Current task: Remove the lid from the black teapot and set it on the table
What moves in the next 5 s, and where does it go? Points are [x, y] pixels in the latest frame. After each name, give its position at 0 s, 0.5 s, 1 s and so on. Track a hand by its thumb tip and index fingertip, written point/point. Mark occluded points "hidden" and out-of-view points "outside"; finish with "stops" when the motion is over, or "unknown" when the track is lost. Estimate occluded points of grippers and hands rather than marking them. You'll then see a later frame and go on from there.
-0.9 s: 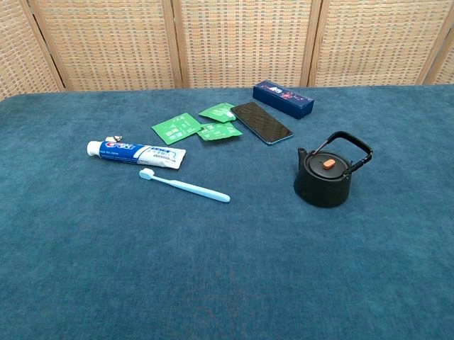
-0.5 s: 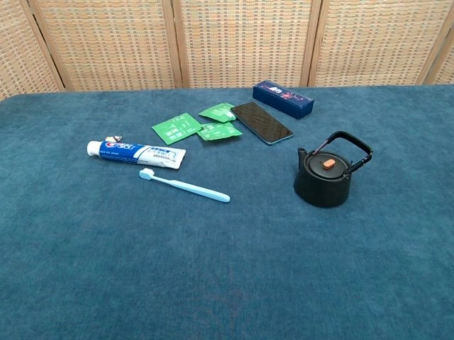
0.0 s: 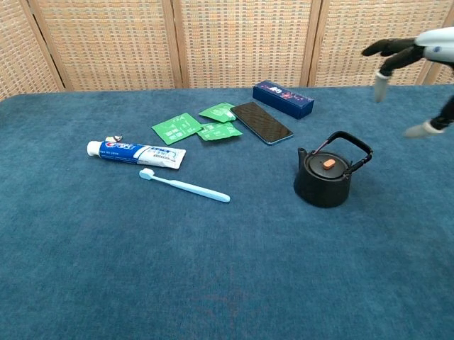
black teapot lid with orange knob: [327, 166] [327, 166] [327, 166] [327, 166] [327, 166] [326, 159] [330, 146] [358, 195] [352, 230] [343, 234] [343, 234]
five-fingered robot hand: [406, 134]/[379, 100] [321, 156]/[307, 138] [322, 163]/[312, 151] [329, 165]/[320, 155] [329, 167]/[322, 158] [328, 159]/[324, 151] [335, 146]/[329, 138] [364, 197]/[356, 188] [366, 230]/[348, 213] [385, 223]/[328, 171] outside

